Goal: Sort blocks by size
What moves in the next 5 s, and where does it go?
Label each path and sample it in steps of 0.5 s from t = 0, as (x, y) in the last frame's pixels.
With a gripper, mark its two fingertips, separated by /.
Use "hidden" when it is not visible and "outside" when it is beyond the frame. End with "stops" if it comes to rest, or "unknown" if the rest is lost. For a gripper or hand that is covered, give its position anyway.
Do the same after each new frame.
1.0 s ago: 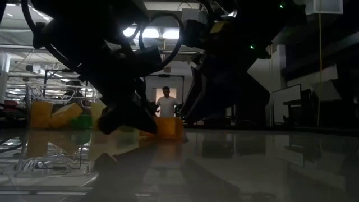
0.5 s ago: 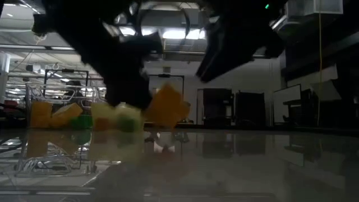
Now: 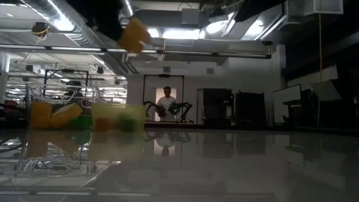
orange toy block: (134, 35) (94, 50) (91, 71) hidden hidden hidden hidden hidden hidden hidden hidden
robot's left gripper: (133, 47)/(134, 47) (89, 52)/(91, 52) (80, 65)/(86, 67) (73, 78)/(82, 77) (78, 56)/(81, 52) (75, 50)/(78, 45) (93, 45)/(90, 35) (88, 43)/(80, 31) (81, 40)/(68, 29) (81, 40)/(67, 31) (86, 43)/(76, 35)
robot's right gripper: (235, 19)/(231, 20) (262, 6)/(258, 10) (263, 5)/(259, 9) (265, 7)/(260, 10) (278, 1)/(274, 6) (279, 21)/(277, 25) (276, 10)/(271, 19) (279, 32)/(271, 43) (288, 49)/(278, 59) (295, 43)/(284, 54) (303, 45)/(291, 54)

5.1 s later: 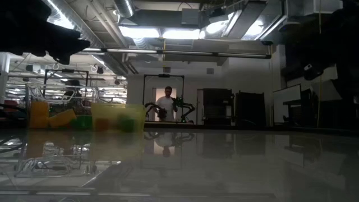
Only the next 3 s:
robot's left gripper: (88, 44)/(79, 37) (97, 54)/(95, 50) stops

